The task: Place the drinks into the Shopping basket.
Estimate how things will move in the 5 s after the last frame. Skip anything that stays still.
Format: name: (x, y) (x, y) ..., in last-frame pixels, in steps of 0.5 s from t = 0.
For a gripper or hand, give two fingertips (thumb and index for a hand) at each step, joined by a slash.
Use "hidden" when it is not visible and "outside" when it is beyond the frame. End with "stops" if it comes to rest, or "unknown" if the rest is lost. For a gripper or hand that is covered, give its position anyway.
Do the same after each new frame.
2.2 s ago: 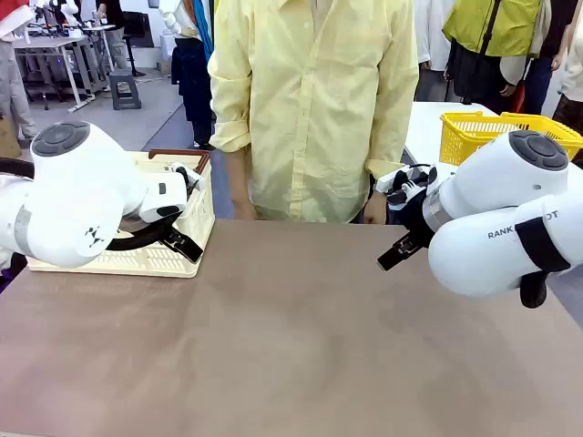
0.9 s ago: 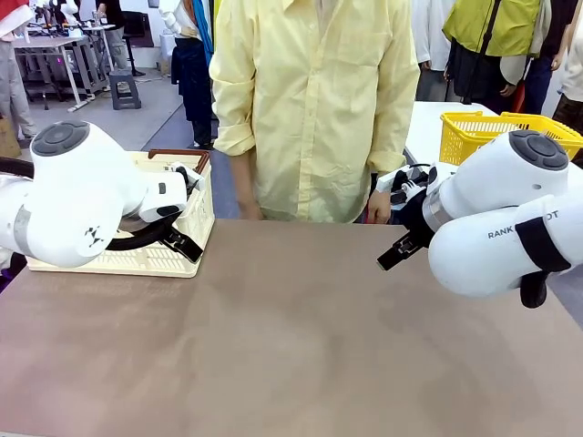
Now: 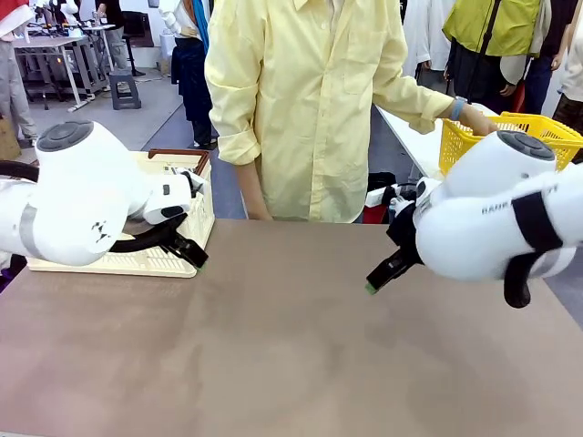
blue Pocari Sweat can: hidden (508, 104) (464, 147) (433, 230) (432, 320) stops
human hand on the left: (273, 231)/(266, 242) (268, 230)/(261, 242) (266, 227)/(260, 239) (265, 223)/(258, 232) (263, 218)/(256, 223) (267, 217)/(261, 222) (271, 218)/(263, 223) (273, 219)/(266, 225) (275, 221)/(268, 229) (266, 224)/(258, 233) (256, 227)/(249, 237)
human hand on the right: (488, 143)/(504, 146) (496, 114)/(511, 108) (460, 132)/(478, 140) (423, 220)/(447, 242) (407, 325)/(438, 349) (403, 322)/(441, 345) (404, 311)/(450, 336) (395, 274)/(427, 293) (381, 219)/(386, 227) (374, 220)/(380, 227) (368, 221)/(374, 227)
robot's left gripper: (205, 272)/(175, 255) (180, 228)/(172, 234) outside outside outside stops
robot's right gripper: (392, 276)/(363, 291) (454, 254)/(439, 231) outside outside outside outside outside outside outside outside (485, 251)/(446, 240)

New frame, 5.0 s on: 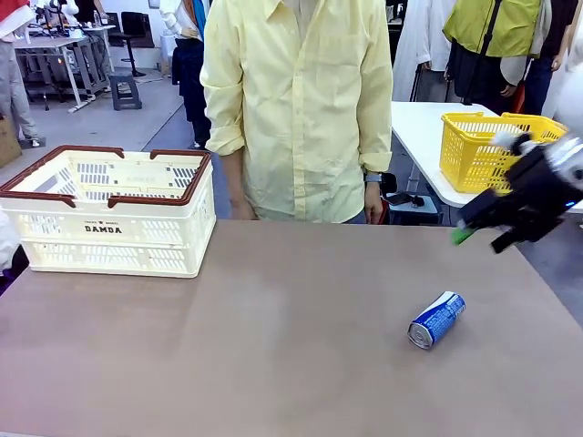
green soda can: hidden hidden hidden hidden hidden hidden (366, 137) (347, 149) (323, 164) (289, 187) (211, 244)
human hand on the left: (256, 227)/(249, 237) (259, 228)/(251, 238) (266, 230)/(259, 241) (280, 229)/(272, 241) (292, 227)/(285, 239) (297, 221)/(291, 230) (302, 215)/(298, 222) (306, 205)/(304, 212) (309, 194)/(309, 201) (297, 197)/(294, 204) (223, 255)/(203, 261)
human hand on the right: (368, 221)/(374, 227) (412, 184)/(422, 188) (483, 123)/(501, 124) (485, 132)/(503, 135) (477, 138)/(493, 145) (428, 130)/(436, 147) (378, 122)/(380, 150) (372, 151)/(375, 174) (378, 190)/(382, 204) (383, 221)/(388, 228) (383, 221)/(389, 228)
robot's right gripper: (485, 251)/(446, 240) (478, 256)/(438, 249) (445, 259)/(421, 266) (457, 279)/(431, 286) (483, 304)/(435, 290) (483, 299)/(435, 280) (490, 318)/(444, 291) (479, 315)/(436, 286) (460, 327)/(419, 299) (450, 331)/(419, 310) (444, 330)/(421, 314)

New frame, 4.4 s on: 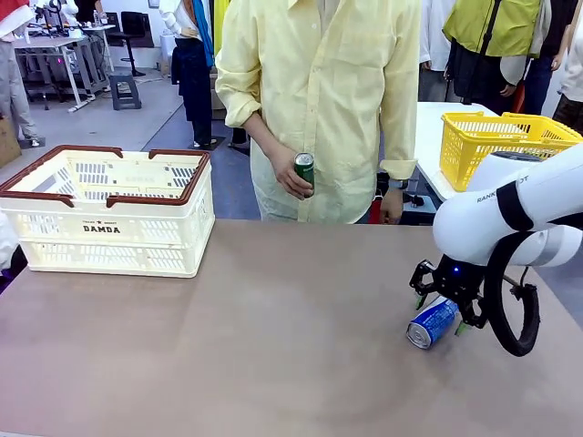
blue Pocari Sweat can: (435, 320) (437, 316) (437, 310) (428, 294) (415, 286) (389, 288) (352, 288) (314, 289) (276, 305) (268, 311) (267, 315)
green soda can: (304, 176) (226, 232) (161, 282) (145, 302) (136, 314) stops
human hand on the left: (312, 186)/(312, 193) (238, 243)/(221, 250) (176, 294)/(145, 299) (161, 316)/(129, 319) (156, 330)/(118, 329) (176, 314)/(135, 311) (208, 272)/(182, 275) (240, 230)/(230, 239) (249, 223)/(242, 233) outside outside
human hand on the right: (383, 221)/(388, 229) (383, 221)/(389, 228) (381, 221)/(388, 227) (375, 220)/(381, 225) (371, 219)/(377, 224) (371, 219)/(377, 224) outside outside (366, 223)/(373, 229) outside outside
robot's right gripper: (453, 332)/(417, 308) (444, 330)/(421, 314) (450, 313)/(424, 299) (426, 280)/(398, 272) (429, 284)/(400, 275) (385, 279)/(357, 276) (383, 280)/(356, 278) (324, 281)/(298, 282) (275, 298)/(250, 304) (275, 307)/(248, 315) (282, 294)/(242, 305)

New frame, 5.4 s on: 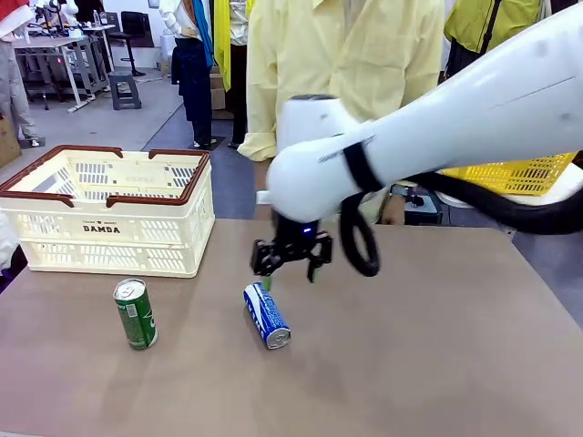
human hand on the left: (276, 228)/(270, 238) (260, 227)/(254, 237) (254, 227)/(248, 237) (259, 227)/(253, 237) (273, 225)/(266, 235) (276, 224)/(269, 234) (271, 224)/(265, 234) outside outside outside outside
human hand on the right: (383, 223)/(391, 230) (371, 222)/(378, 230) (367, 222)/(375, 229) (367, 222)/(374, 230) (379, 223)/(386, 231) (379, 224)/(386, 233) (368, 226)/(375, 235) (370, 226)/(378, 235) (373, 225)/(381, 234) (378, 223)/(385, 231) (381, 221)/(388, 229)
robot's left gripper: outside outside outside outside outside (124, 191)/(108, 201) (268, 275)/(221, 267) (304, 262)/(256, 271) (306, 260)/(258, 269) (288, 304)/(241, 304) (290, 310)/(245, 307)
robot's right gripper: (309, 280)/(266, 286) (436, 285)/(405, 263) (561, 262)/(571, 208) (563, 260)/(574, 205) stops

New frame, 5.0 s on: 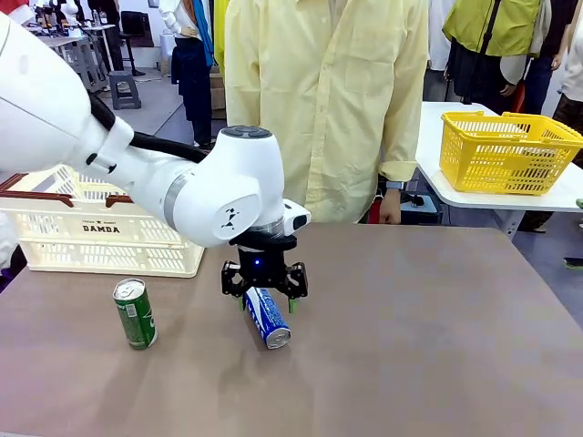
blue Pocari Sweat can: (267, 315) (267, 315) (267, 315) (267, 315) (267, 317) (239, 273) (204, 218) (179, 176) (183, 173) (156, 158) (154, 186)
green and white Chilsung can: hidden hidden hidden hidden hidden hidden hidden (522, 86) (467, 130) (439, 221) (445, 264)
human hand on the left: outside outside outside outside outside outside outside (268, 229)/(261, 239) (264, 225)/(257, 235) (257, 218)/(250, 224) (259, 217)/(253, 222)
human hand on the right: (381, 221)/(388, 229) (383, 221)/(390, 227) (389, 221)/(397, 225) (455, 137)/(471, 133) (502, 147)/(519, 149) (513, 133)/(531, 136) (515, 113)/(535, 115) (515, 92)/(537, 94) (456, 132)/(477, 150) (432, 225)/(456, 236) (432, 268)/(475, 276)
robot's left gripper: (290, 310)/(245, 307) (295, 299)/(250, 306) (289, 292)/(247, 305) (282, 306)/(240, 316) (277, 312)/(243, 319) (275, 308)/(251, 312) (253, 216)/(227, 216) (200, 174)/(175, 171) (207, 172)/(182, 169) (174, 158)/(152, 156) (174, 180)/(153, 179)

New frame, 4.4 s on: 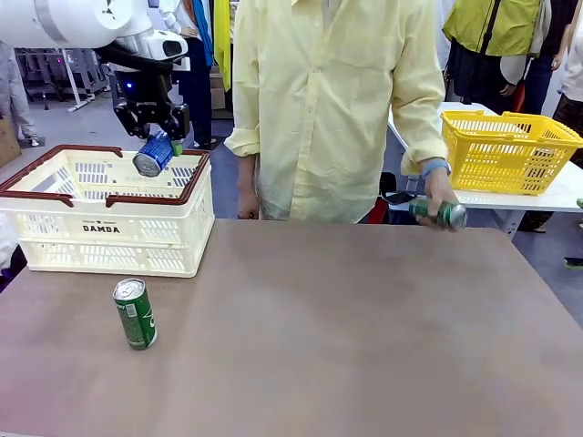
blue Pocari Sweat can: (157, 152) (154, 180) (152, 209) (153, 224) (165, 236) (169, 242) stops
green and white Chilsung can: (438, 213) (443, 255) (449, 297) (451, 314) stops
human hand on the left: (256, 218)/(250, 225) (259, 217)/(253, 223) (261, 216)/(256, 220) (261, 217)/(254, 221) (258, 217)/(252, 222) (250, 220)/(243, 228) (236, 225)/(230, 234) (230, 226)/(223, 235) (229, 226)/(222, 235) (244, 226)/(237, 236) (268, 228)/(260, 238)
human hand on the right: (432, 216)/(453, 229) (432, 259)/(471, 268) (433, 303)/(489, 307) (432, 313)/(497, 318) (434, 285)/(482, 293) (386, 241)/(409, 249) (347, 221)/(356, 229) (342, 223)/(350, 231) (340, 223)/(348, 231) (349, 221)/(357, 227) (392, 174)/(395, 187)
robot's left gripper: (176, 155)/(154, 153) (177, 174)/(155, 173) (164, 207)/(143, 205) (169, 218)/(148, 217) (174, 209)/(139, 208) (157, 174)/(119, 172) (124, 120)/(83, 128) (70, 203)/(37, 221) outside/(2, 205) outside/(5, 210) outside/(2, 210)

